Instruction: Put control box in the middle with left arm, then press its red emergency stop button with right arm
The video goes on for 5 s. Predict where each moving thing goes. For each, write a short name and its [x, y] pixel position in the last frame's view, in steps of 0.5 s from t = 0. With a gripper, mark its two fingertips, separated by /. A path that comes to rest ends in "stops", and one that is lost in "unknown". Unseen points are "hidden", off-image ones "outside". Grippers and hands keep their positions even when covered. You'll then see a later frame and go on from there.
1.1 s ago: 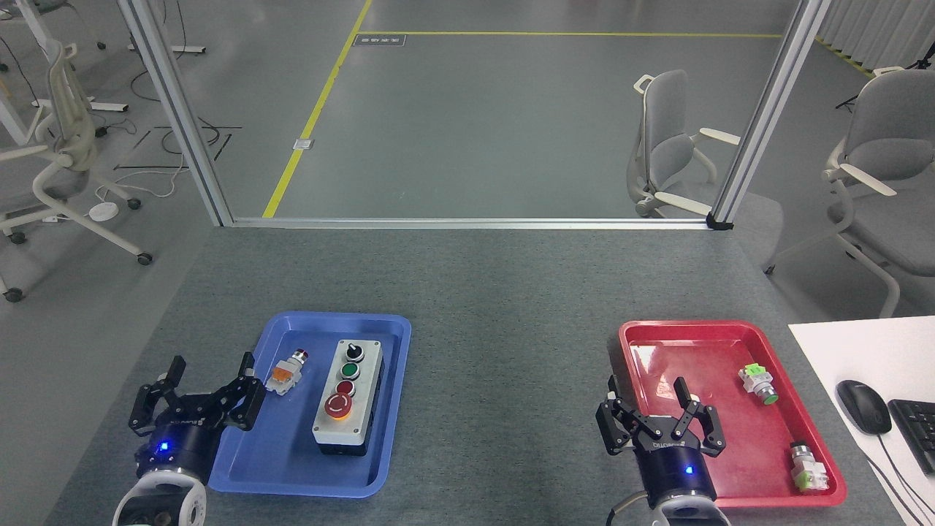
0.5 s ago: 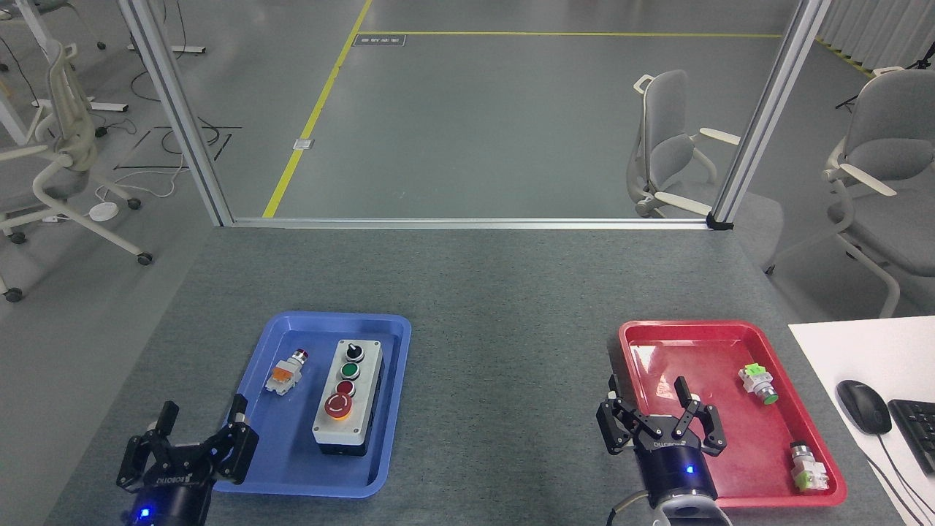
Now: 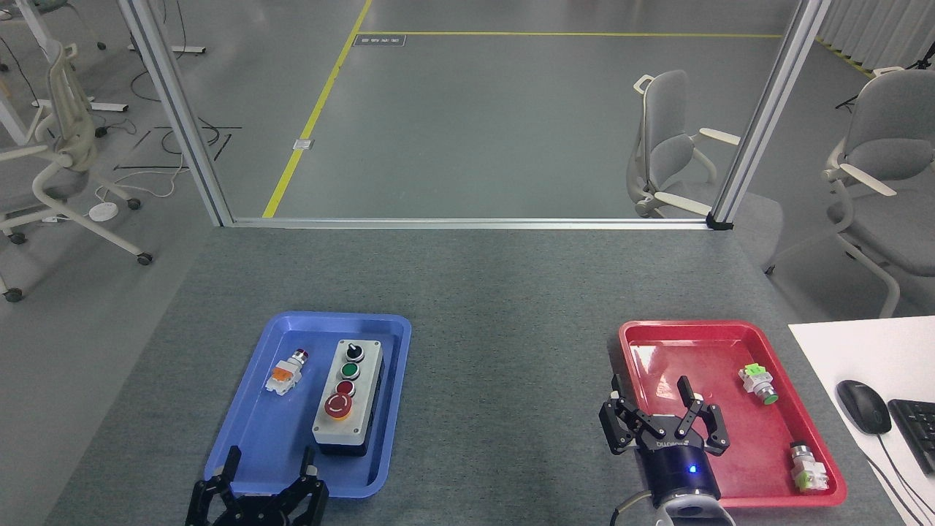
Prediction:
grey control box with buttons: [349, 396] [349, 396] [350, 395] [353, 391] [349, 378] [362, 348] [453, 352] [521, 397] [536, 418] [531, 420] [518, 421]
robot's left gripper: [236, 447]/[303, 445] [289, 447]/[352, 445] [309, 431]/[368, 429] [316, 415]/[373, 413] [336, 390]/[352, 389] [325, 346]/[325, 346] [447, 355]/[447, 355] [513, 408]/[513, 408] [501, 418]/[543, 440] [489, 414]/[540, 442] [366, 419]/[418, 444]
robot's right gripper: [677, 378]/[617, 378] [677, 378]/[617, 378] [674, 379]/[615, 378] [674, 379]/[614, 378] [675, 378]/[615, 378] [675, 378]/[615, 378] [675, 378]/[616, 378] [676, 379]/[616, 378] [675, 379]/[616, 378] [661, 373]/[621, 372] [604, 373]/[604, 373]

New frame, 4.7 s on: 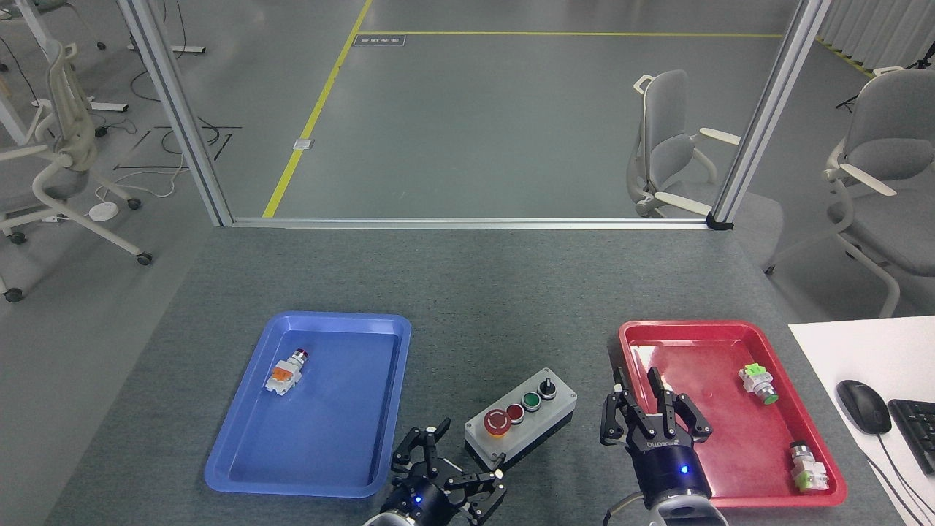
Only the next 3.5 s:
robot's left gripper: [440, 421]/[490, 450] [274, 387]/[330, 401] [164, 338]/[224, 327] [157, 323]/[219, 310] [158, 321]/[219, 308] [222, 362]/[277, 349] [243, 386]/[299, 376] [244, 386]/[300, 376]
robot's right gripper: [635, 370]/[626, 370] [572, 380]/[572, 380] [498, 388]/[498, 388] [480, 411]/[480, 411] [489, 399]/[489, 399] [596, 362]/[538, 370] [674, 373]/[614, 375] [690, 372]/[629, 373]

